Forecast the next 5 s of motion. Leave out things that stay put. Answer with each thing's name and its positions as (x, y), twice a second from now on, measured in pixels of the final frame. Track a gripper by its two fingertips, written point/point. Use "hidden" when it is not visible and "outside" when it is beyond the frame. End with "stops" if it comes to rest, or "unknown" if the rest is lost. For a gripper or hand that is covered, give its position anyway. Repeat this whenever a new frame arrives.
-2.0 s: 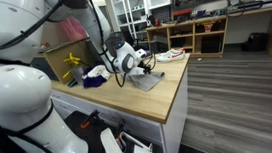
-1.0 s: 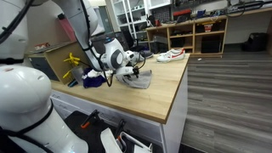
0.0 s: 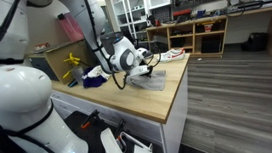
gray cloth: (147, 79) (150, 79) (150, 79) (150, 79) (150, 79) (150, 79) (148, 80) (146, 80) (138, 81) (134, 82) (133, 82)
gripper: (150, 77)/(150, 77) (150, 70)/(145, 71) (138, 70)/(129, 73) (135, 75)/(131, 76) (132, 77)/(132, 77) (135, 79)/(135, 79) (134, 80)/(134, 80) (128, 81)/(128, 81) (119, 82)/(119, 82) (116, 83)/(112, 84) (115, 83)/(105, 85)

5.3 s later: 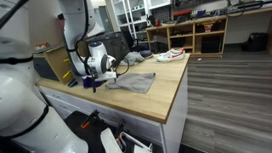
gripper: (115, 80)/(104, 82) (119, 75)/(108, 77) (132, 68)/(121, 71) (145, 66)/(134, 69) (151, 73)/(139, 74) (156, 79)/(144, 78) (158, 84)/(145, 81) (156, 87)/(144, 82) (156, 87)/(144, 82) (154, 87)/(143, 81) (150, 88)/(140, 83)

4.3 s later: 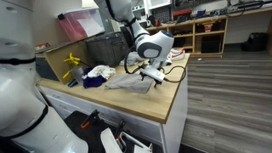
gripper: (155, 86)/(143, 81) (151, 89)/(140, 83) (149, 88)/(139, 82) (149, 87)/(138, 82) (150, 78)/(138, 78) (151, 76)/(139, 79) (157, 76)/(145, 79) (160, 78)/(148, 78) (163, 79)/(152, 76) (158, 81)/(148, 77) (157, 81)/(147, 77)

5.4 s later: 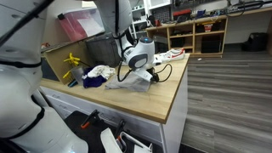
gray cloth: (132, 82) (131, 81) (130, 81) (128, 80) (125, 80) (123, 80) (121, 80) (120, 80) stops
gripper: (153, 83)/(144, 79) (148, 79)/(145, 78) (146, 73)/(145, 73) (139, 72)/(138, 72) (130, 74)/(130, 74) (124, 73)/(123, 74) (120, 73)/(120, 73) (118, 74)/(117, 74) (114, 78)/(114, 79) (113, 77)/(113, 78) (116, 76)/(110, 79)

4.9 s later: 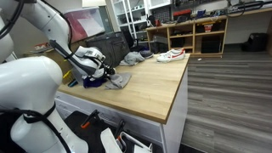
gripper: (115, 76)/(110, 79) (120, 75)/(111, 77) (117, 75)/(107, 74) (114, 73)/(104, 71) (111, 69)/(101, 66) (117, 66)/(107, 64) (127, 69)/(117, 69) (131, 71)/(122, 70) (128, 73)/(125, 73) (123, 77)/(123, 77) (113, 81)/(113, 81)

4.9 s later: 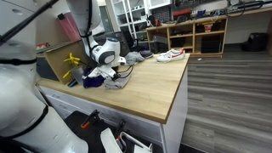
gray cloth: (118, 81) (117, 81) (116, 82) (116, 82) (116, 82) (116, 82) (116, 82) (116, 82) (115, 82) (119, 82) (128, 83)
gripper: (114, 81)/(114, 81) (107, 84)/(107, 83) (103, 86)/(103, 86) (99, 90)/(99, 90) (96, 87)/(96, 87) (97, 78)/(97, 78) (106, 74)/(106, 74) (121, 76)/(121, 76) (125, 82)/(125, 82) (128, 81)/(128, 81) (141, 81)/(141, 81)

